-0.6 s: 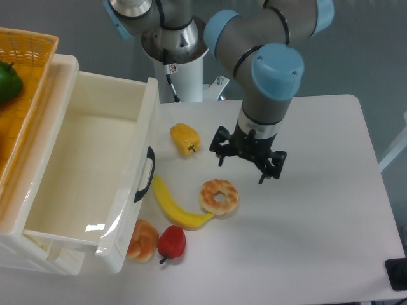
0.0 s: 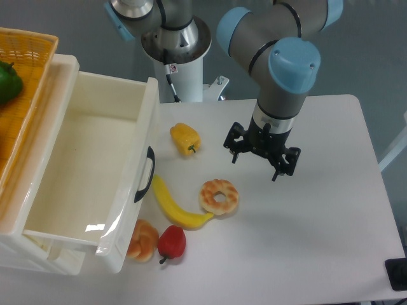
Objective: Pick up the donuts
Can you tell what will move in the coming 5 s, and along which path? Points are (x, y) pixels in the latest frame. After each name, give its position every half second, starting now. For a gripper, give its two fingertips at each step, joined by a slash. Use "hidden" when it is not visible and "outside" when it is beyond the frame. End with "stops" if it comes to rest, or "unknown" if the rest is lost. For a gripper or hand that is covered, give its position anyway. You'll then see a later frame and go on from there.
gripper: (275, 177)/(238, 161) (269, 183)/(234, 167) (262, 200)/(230, 183) (250, 215)/(220, 197) (254, 219)/(226, 200) (251, 218)/(225, 197) (242, 216)/(216, 195) (239, 214)/(214, 193) (227, 205)/(225, 204) (226, 207)/(226, 207) (234, 206)/(234, 206)

